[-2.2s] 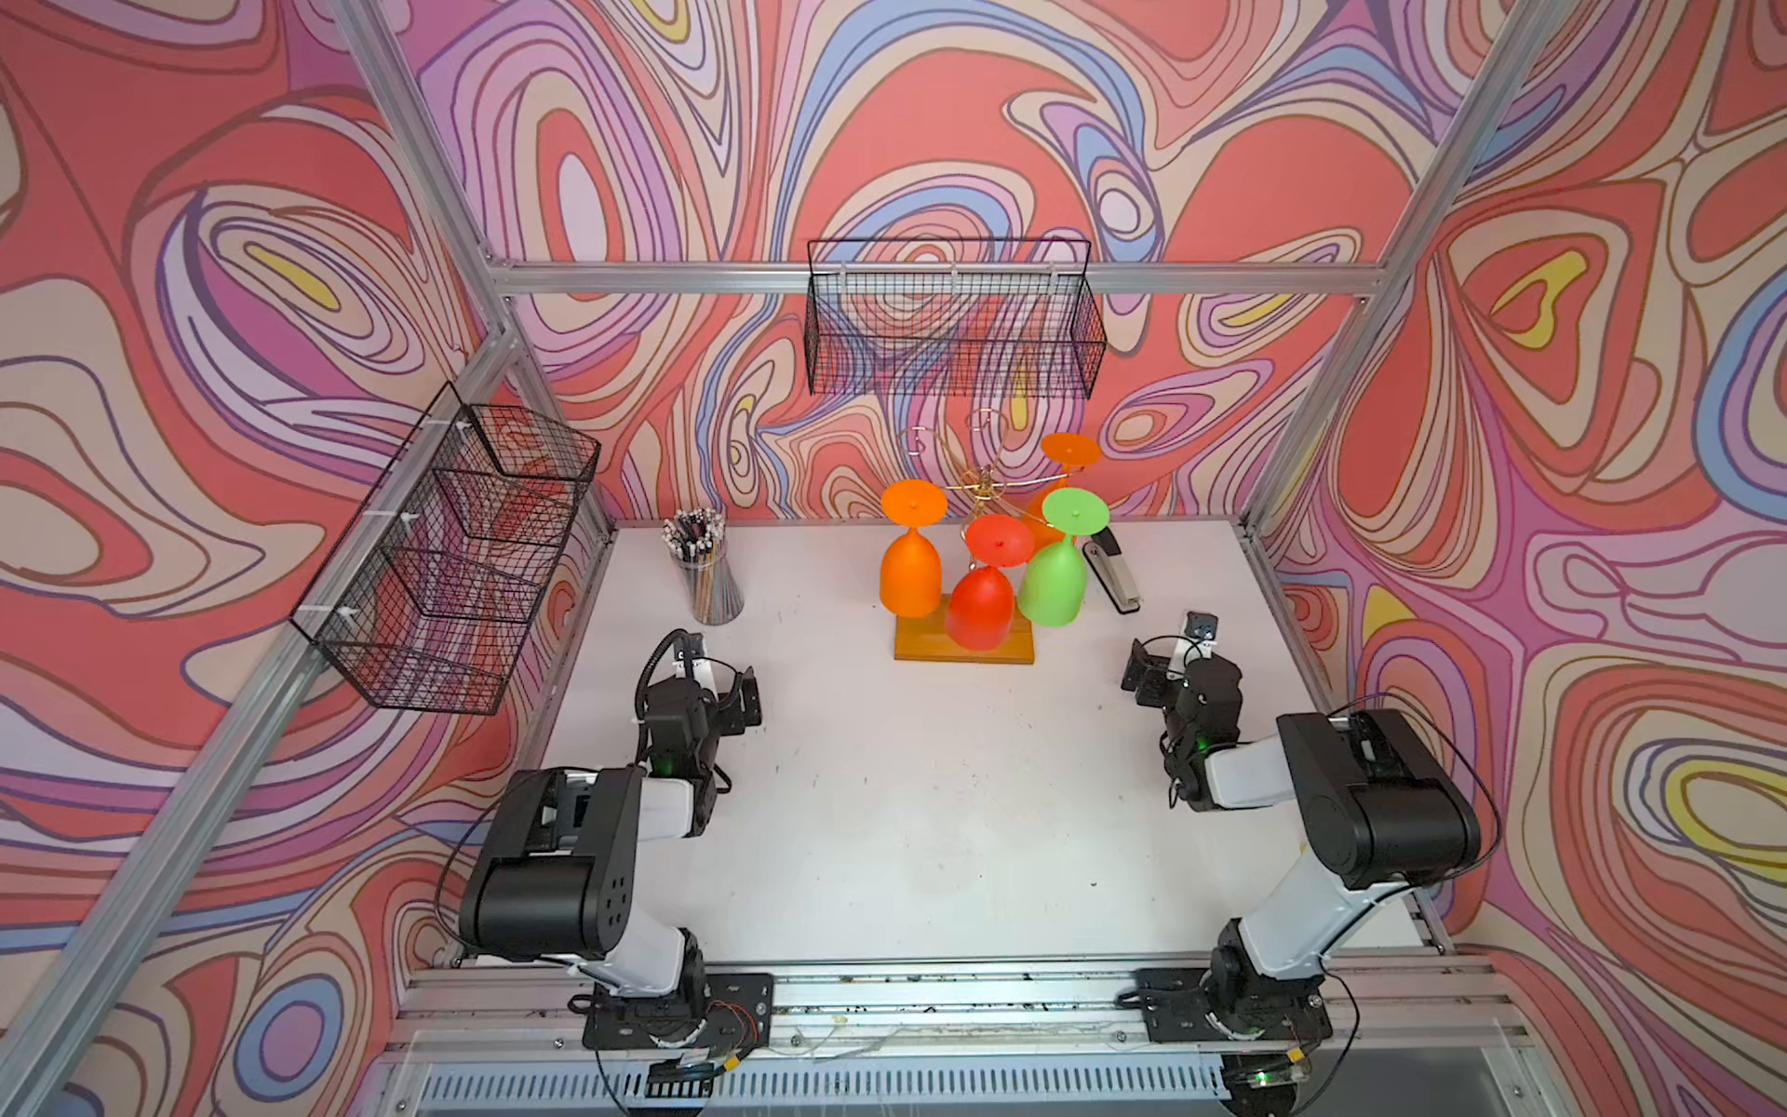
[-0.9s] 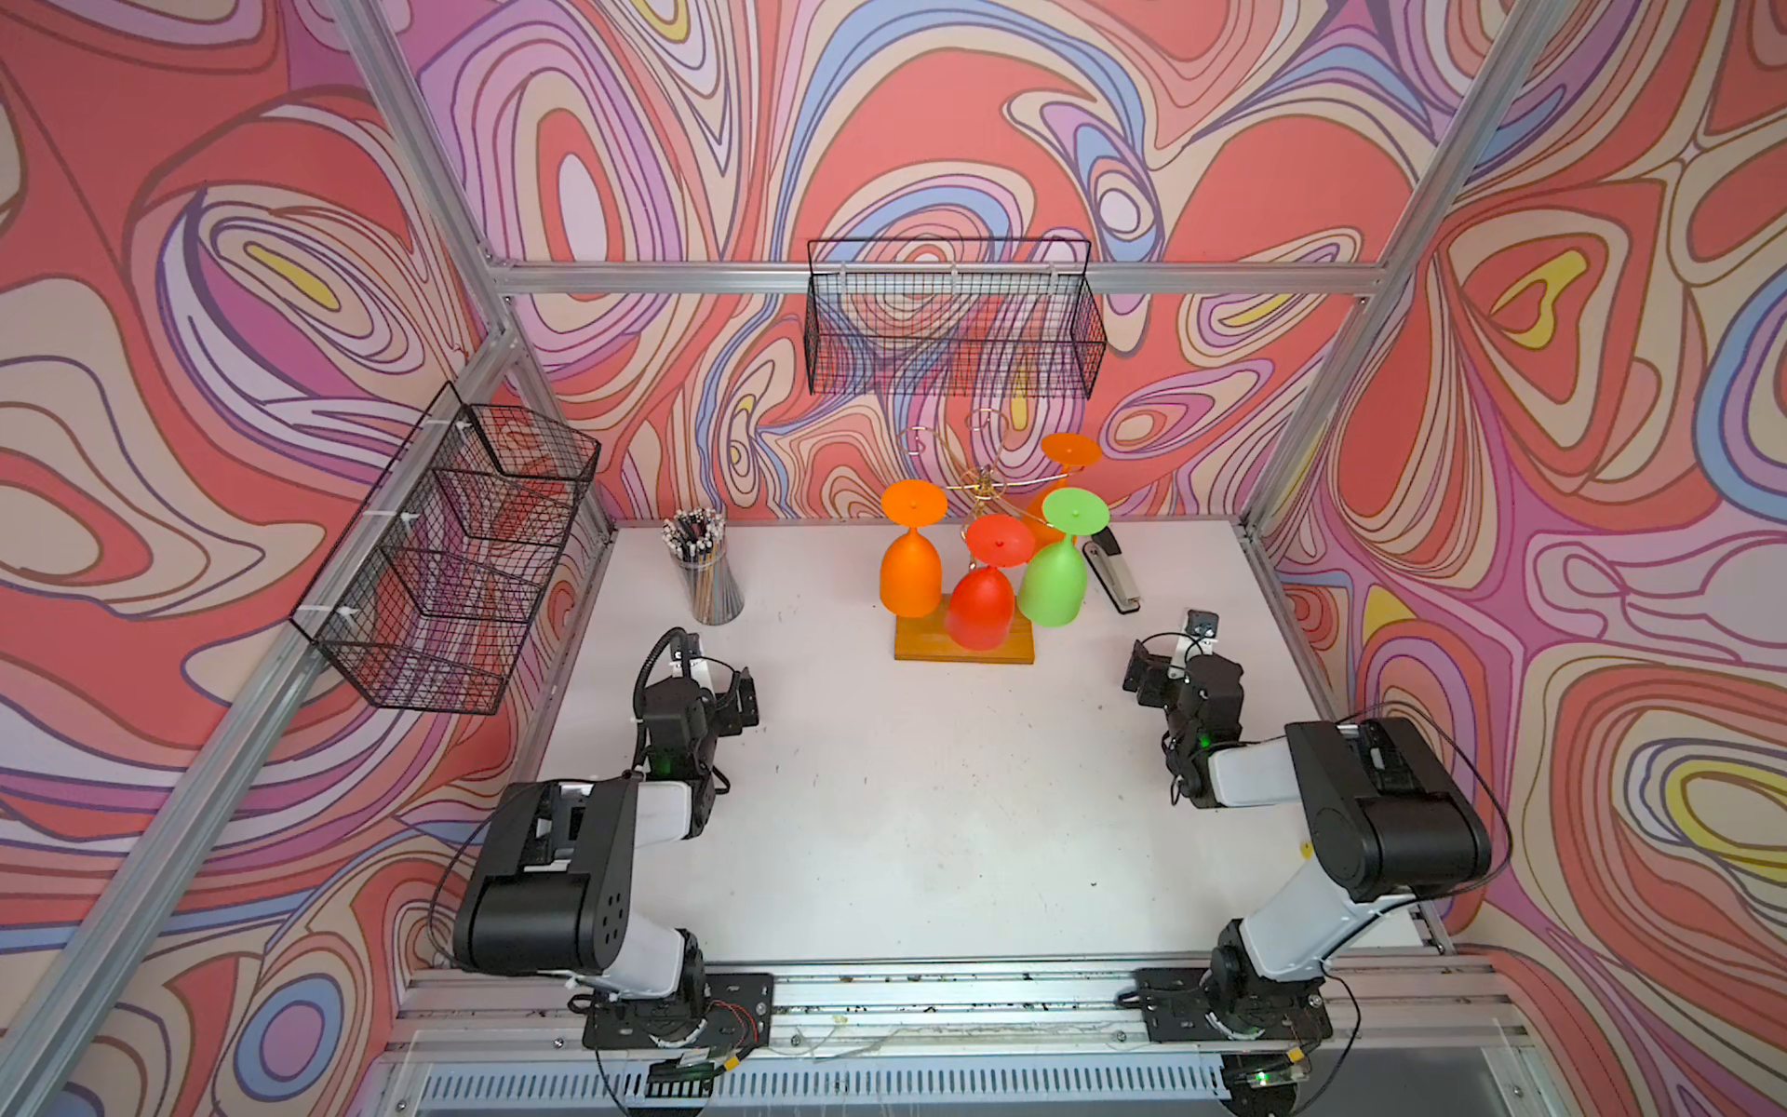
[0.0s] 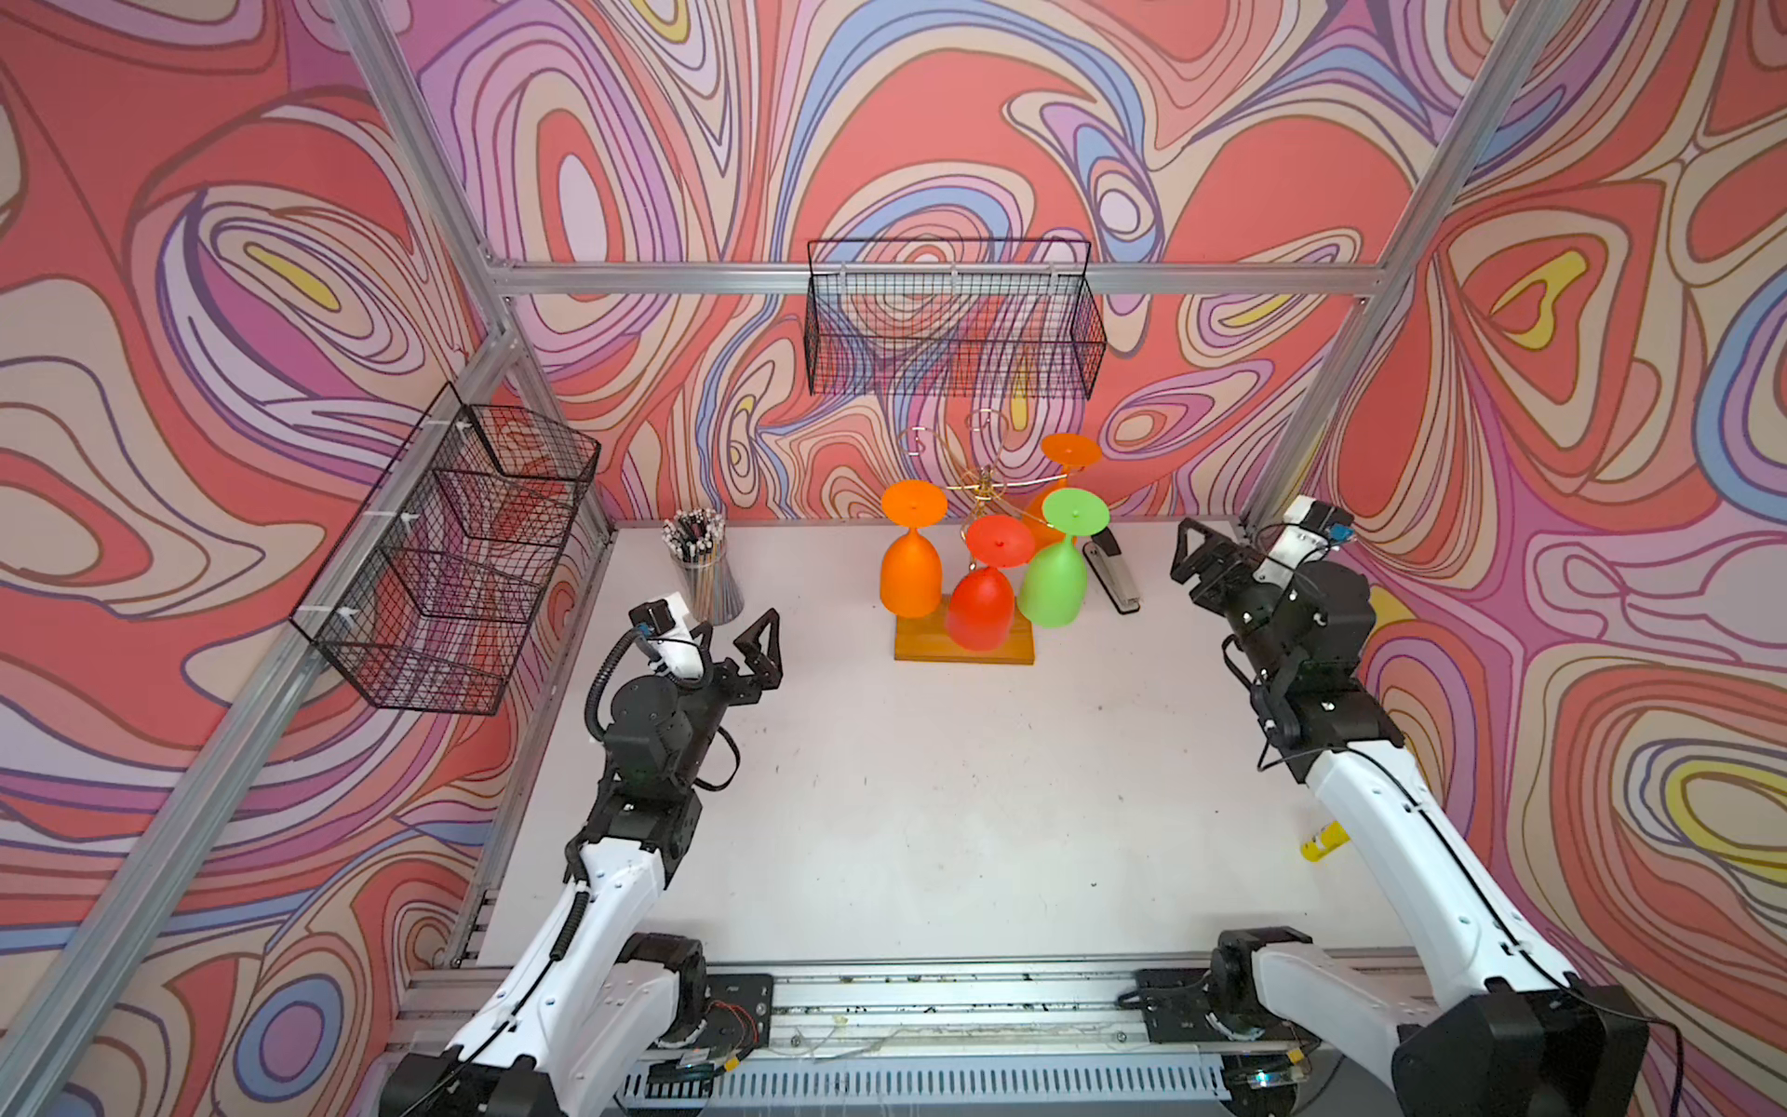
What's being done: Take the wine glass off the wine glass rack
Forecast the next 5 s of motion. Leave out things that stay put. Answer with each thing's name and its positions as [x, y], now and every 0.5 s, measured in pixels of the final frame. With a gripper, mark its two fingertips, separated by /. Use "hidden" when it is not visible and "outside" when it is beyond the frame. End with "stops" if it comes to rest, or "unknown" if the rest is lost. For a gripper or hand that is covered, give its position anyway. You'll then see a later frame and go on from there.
robot's right gripper: [1185, 522]/[1240, 550] [1195, 462]/[1199, 503] [1168, 433]/[1158, 469] [1103, 444]/[1100, 477] [1094, 436]/[1092, 463] [1087, 444]/[1086, 463] [1089, 433]/[1088, 444] [1086, 441]/[1086, 441] [1086, 442]/[1086, 442] [1111, 437]/[1111, 437] [1107, 447]/[1107, 447]

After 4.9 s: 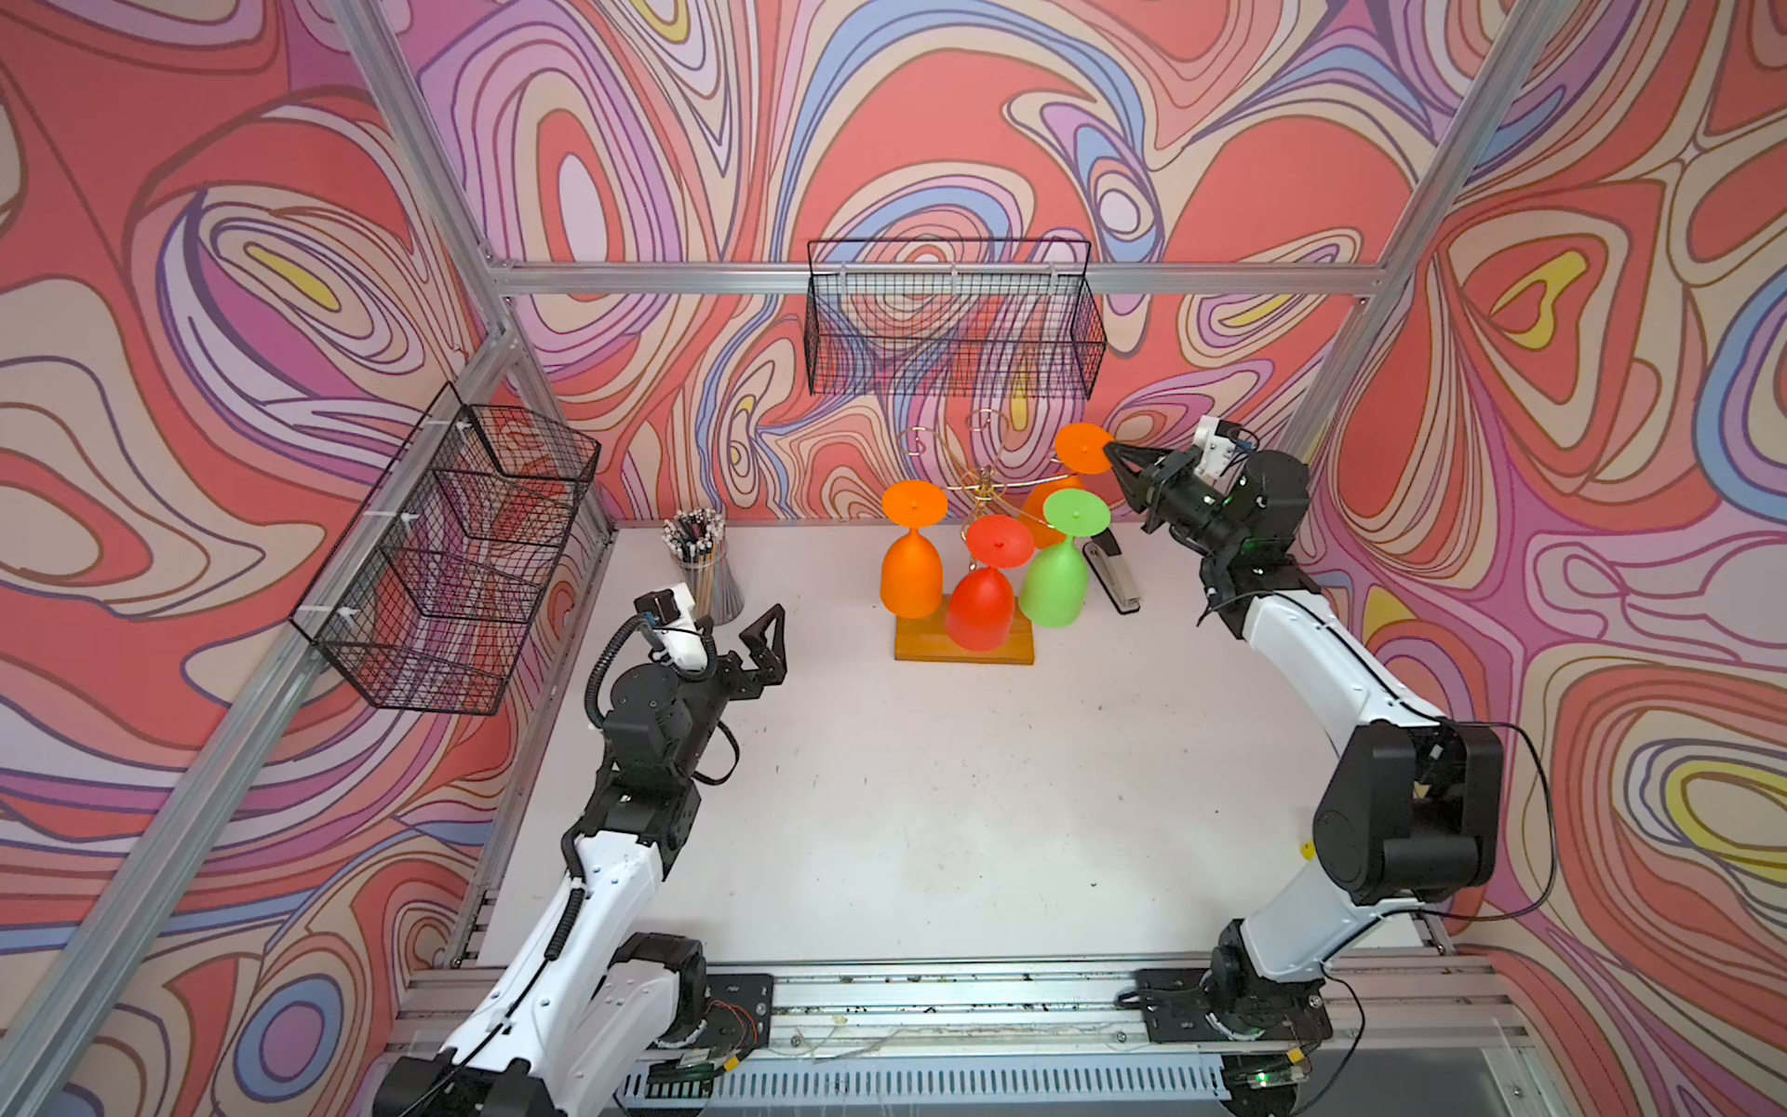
orange wine glass: [1061, 494] [1058, 500] [1053, 483] [1033, 480] [1031, 485] [1044, 483] [1090, 480] [1163, 473] [1202, 451] [1193, 402] [1120, 383]
robot's left gripper: [711, 618]/[777, 609] [710, 620]/[776, 610] [709, 620]/[776, 611] [709, 620]/[775, 611] [709, 620]/[775, 611] [709, 620]/[775, 611] [709, 620]/[775, 611] [709, 620]/[776, 611] [728, 583]/[791, 585] [873, 498]/[906, 525] [966, 461]/[975, 489]
robot's right gripper: [1108, 445]/[1108, 445] [1104, 449]/[1104, 449] [1100, 432]/[1100, 432] [1074, 431]/[1074, 431] [1069, 435]/[1069, 435] [1077, 430]/[1077, 430] [1125, 435]/[1125, 435] [1189, 453]/[1189, 453] [1278, 419]/[1278, 419] [1278, 379]/[1278, 379] [1199, 364]/[1199, 364]

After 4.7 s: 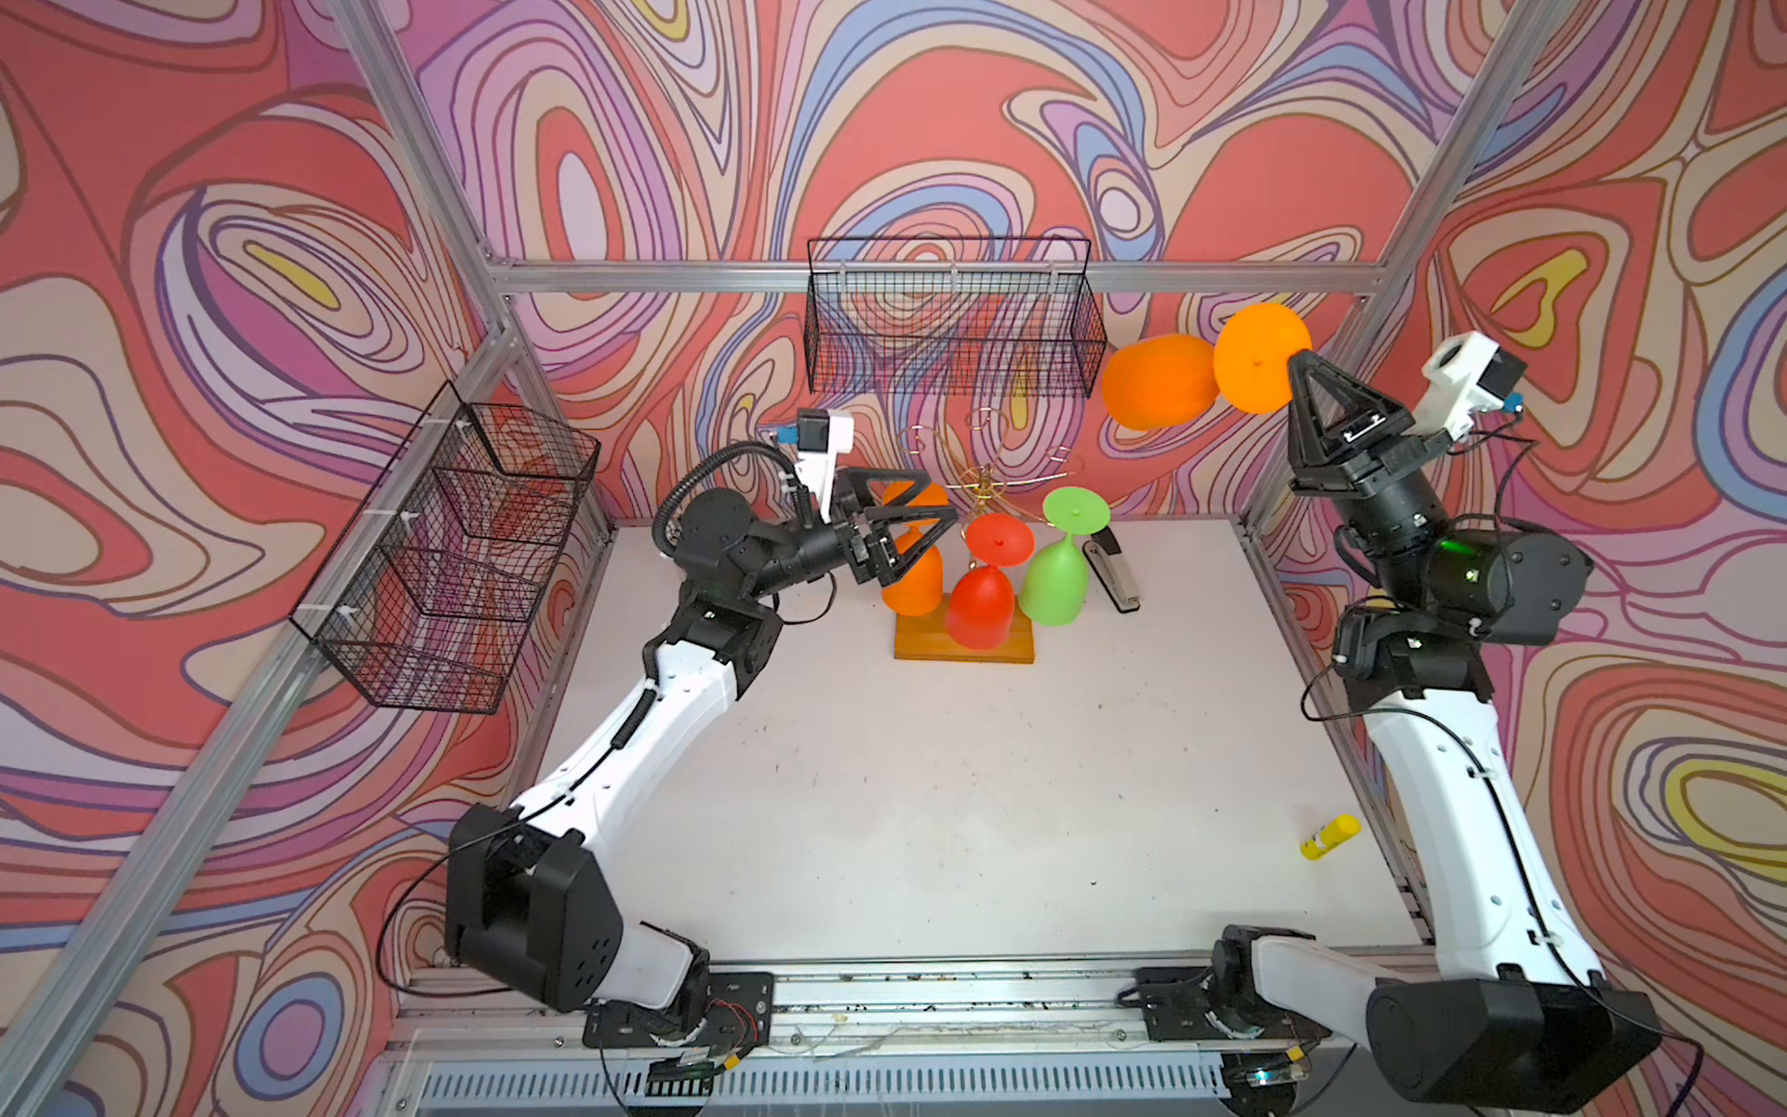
orange wine glass: [1195, 374] [1069, 388] [1055, 391] [1038, 405] [1020, 418] [993, 425] [955, 413] [979, 513] [988, 657] [976, 727] [970, 739]
robot's left gripper: [928, 480]/[952, 514] [973, 457]/[978, 483] [976, 449]/[982, 480] [974, 444]/[980, 477] [967, 443]/[969, 459] [956, 456]/[956, 457] [921, 443]/[921, 444] [947, 528]/[948, 531] [971, 707]/[972, 710] [980, 755]/[981, 758] [984, 757]/[985, 759]
robot's right gripper: [1293, 358]/[1293, 358] [1165, 368]/[1165, 368] [1153, 372]/[1153, 372] [1129, 385]/[1129, 385] [1124, 393]/[1124, 393] [1106, 393]/[1094, 400] [1157, 389]/[1156, 400] [1198, 447]/[1221, 461] [1235, 486]/[1269, 506] [1238, 504]/[1275, 524] [1233, 512]/[1271, 532]

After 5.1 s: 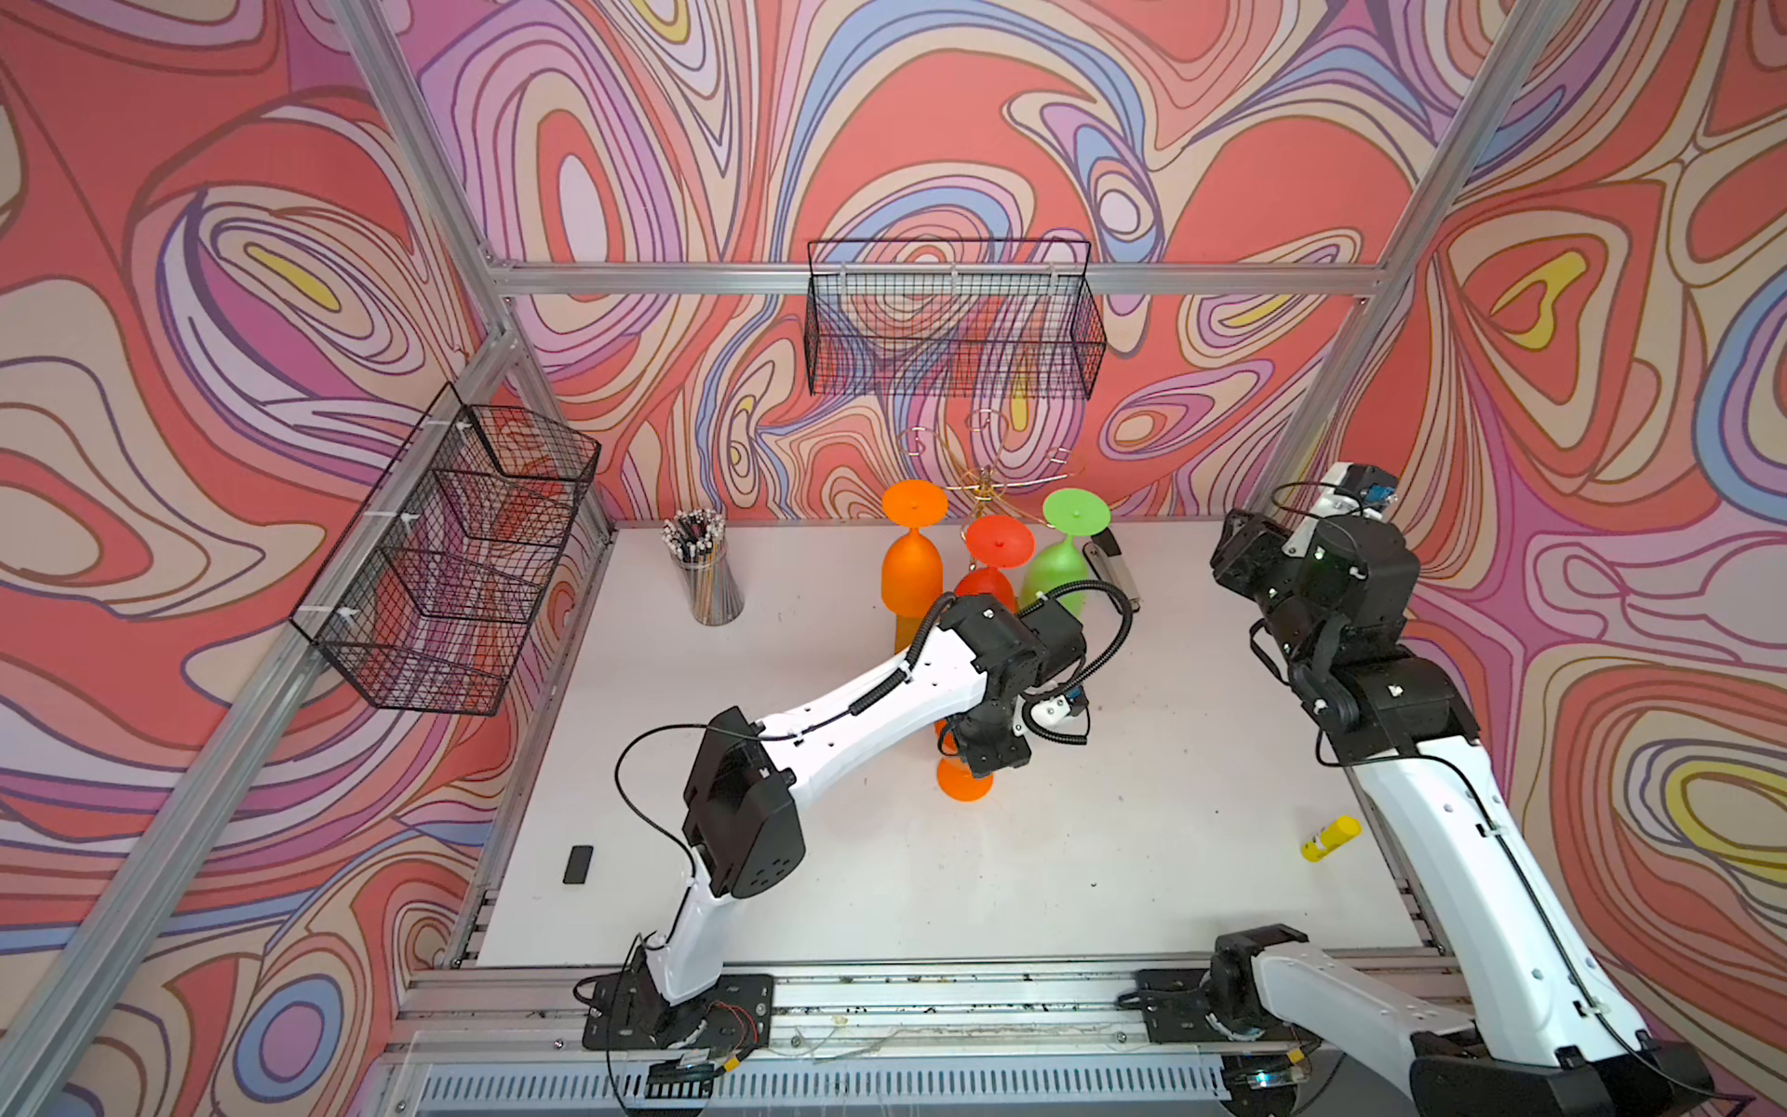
robot's left gripper: [981, 758]/[982, 761] [979, 748]/[987, 770] [977, 708]/[999, 760] [899, 602]/[962, 686] [753, 536]/[844, 559] [737, 519]/[819, 523] stops
robot's right gripper: [1232, 513]/[1270, 533] [1233, 514]/[1271, 533] [1223, 518]/[1260, 536] [1192, 504]/[1218, 523] [1132, 491]/[1139, 512] [1121, 486]/[1125, 506] [1092, 490]/[1096, 509] [1092, 495]/[1094, 503] [1095, 493]/[1095, 493] stops

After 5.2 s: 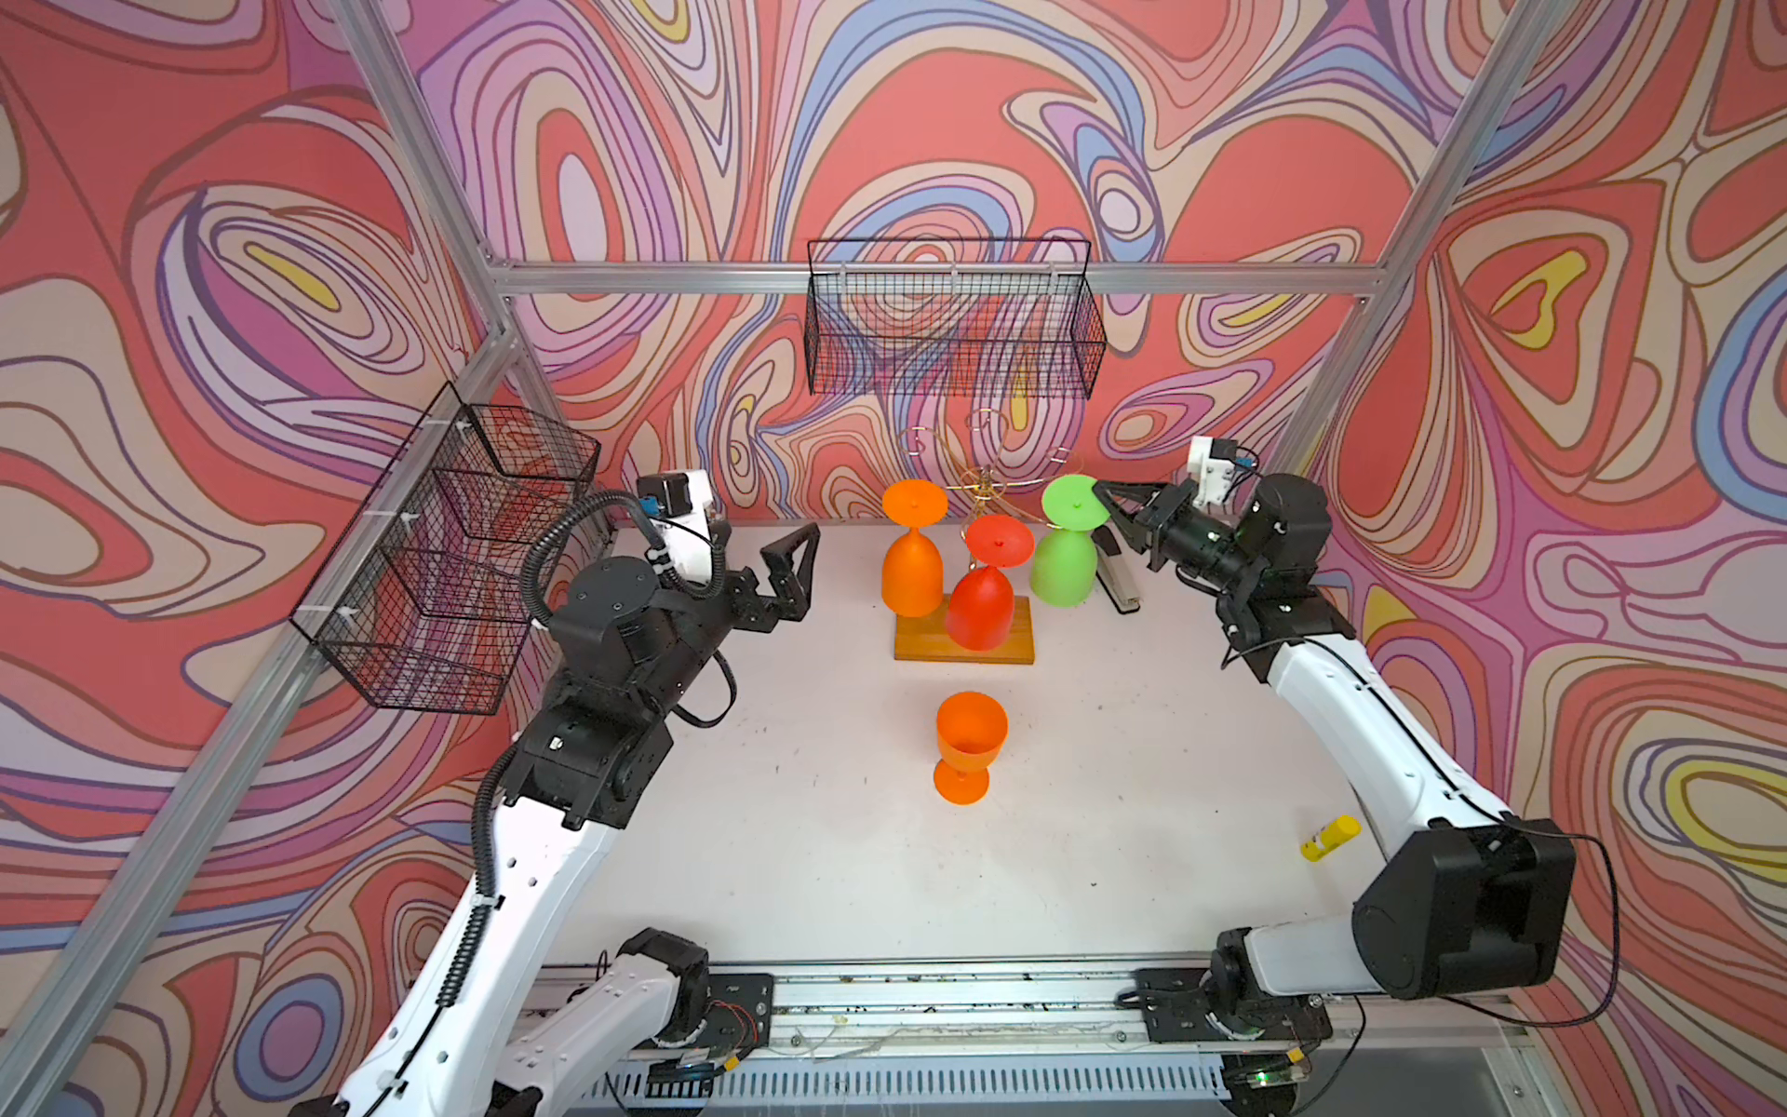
green wine glass: [1067, 545] [1059, 542] [1048, 539] [1040, 534] [1043, 524] [1046, 524] [1049, 518] [1068, 514] [1091, 484] [1115, 446] [1139, 408]
robot's left gripper: [730, 525]/[811, 529] [731, 525]/[812, 529] [729, 524]/[810, 529] [727, 524]/[808, 528] [725, 524]/[807, 528] [726, 526]/[807, 531] [724, 528]/[805, 533] [724, 529]/[805, 534] [726, 529]/[807, 535] [786, 521]/[853, 541] [890, 490]/[923, 517]
robot's right gripper: [1096, 485]/[1096, 485] [1094, 483]/[1094, 483] [1073, 487]/[1073, 487] [1065, 477]/[1065, 477] [1068, 466]/[1068, 466] [1071, 468]/[1071, 468] [1072, 460]/[1072, 460] [1085, 457]/[1085, 457] [1157, 460]/[1157, 460] [1240, 425]/[1240, 425] [1220, 372]/[1220, 372]

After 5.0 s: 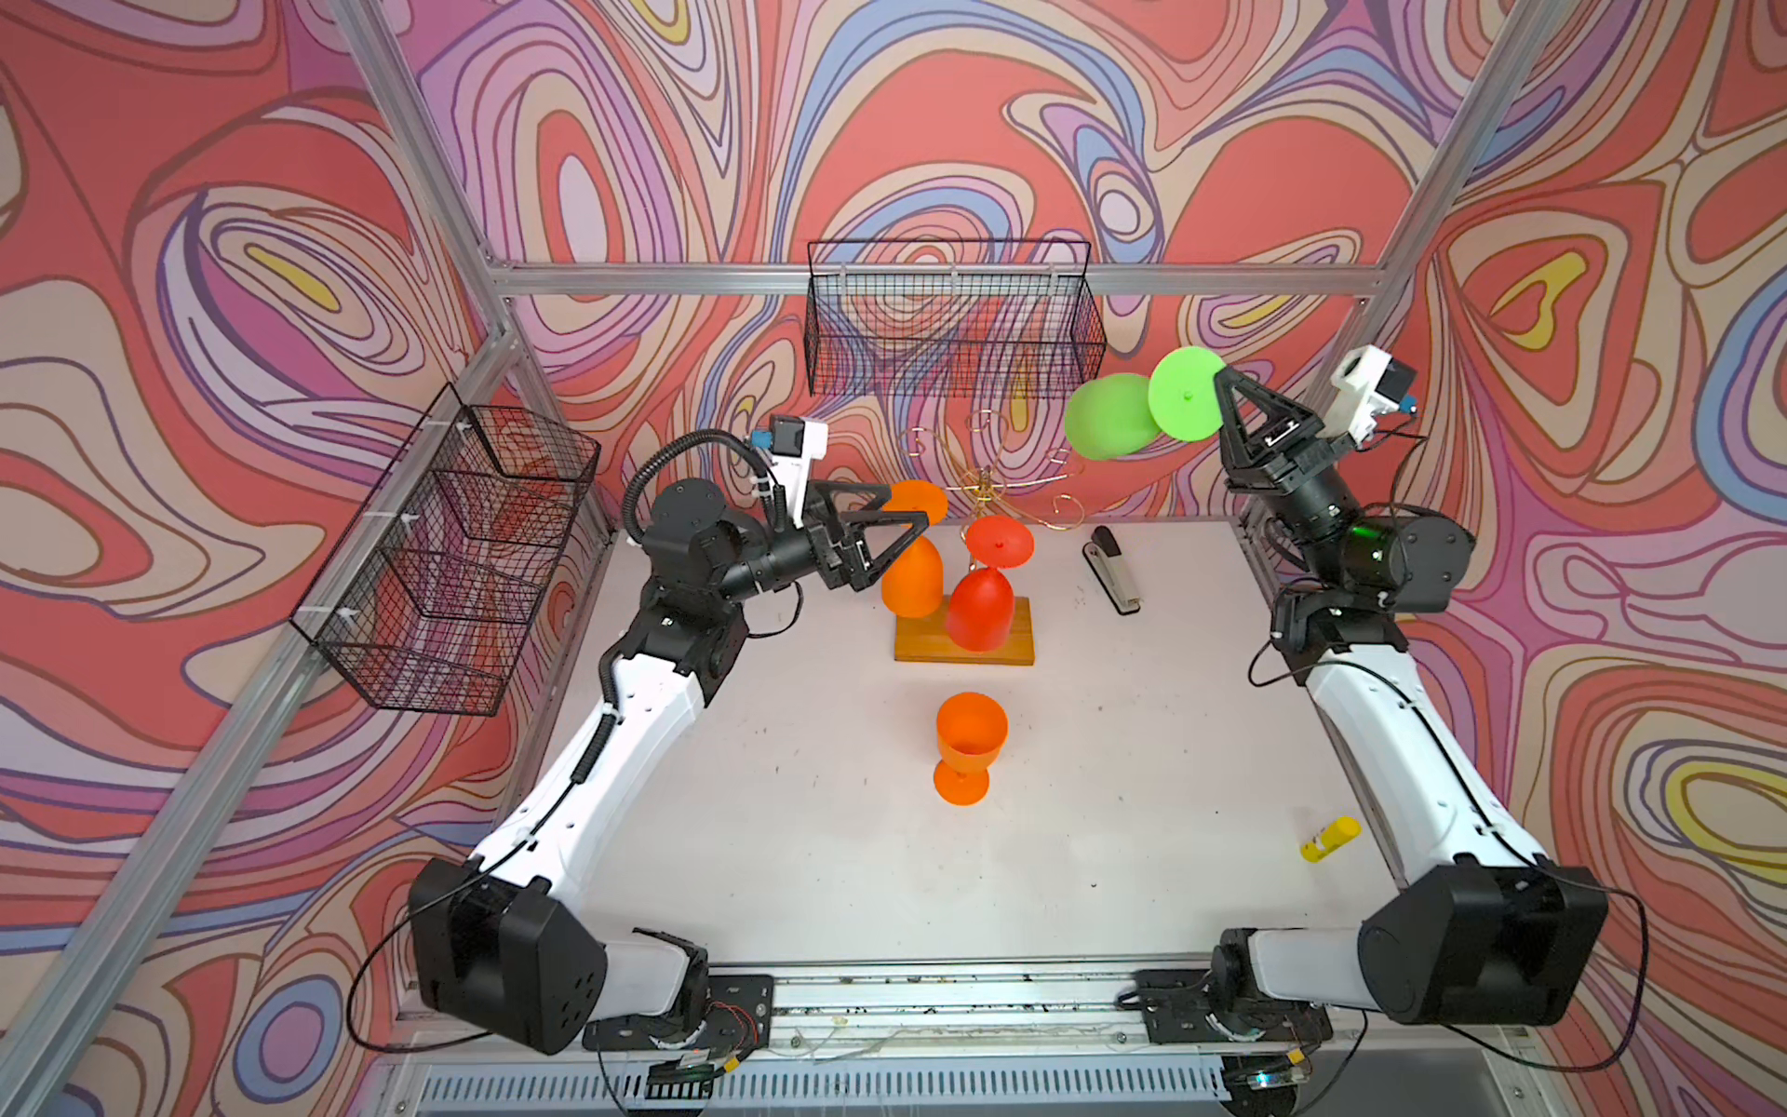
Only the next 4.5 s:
green wine glass: [1139, 408] [1069, 410] [1026, 423] [993, 438] [980, 450] [991, 477] [1043, 572] [1083, 689] [1095, 726] hidden
robot's left gripper: [890, 490]/[923, 517] [941, 444]/[942, 467] [943, 435]/[935, 459] [951, 454]/[948, 463] [944, 479]/[944, 480] [955, 493]/[955, 495] [1023, 611]/[1023, 613] [1057, 713]/[1057, 716] [1074, 754]/[1074, 756] [1068, 764]/[1068, 766]
robot's right gripper: [1220, 372]/[1220, 372] [1172, 377]/[1172, 377] [1120, 393]/[1120, 393] [1101, 397]/[1101, 397] [1100, 392]/[1084, 394] [1140, 393]/[1140, 402] [1222, 456]/[1258, 476] [1280, 492]/[1326, 519] [1319, 507]/[1367, 540] [1305, 508]/[1354, 540]

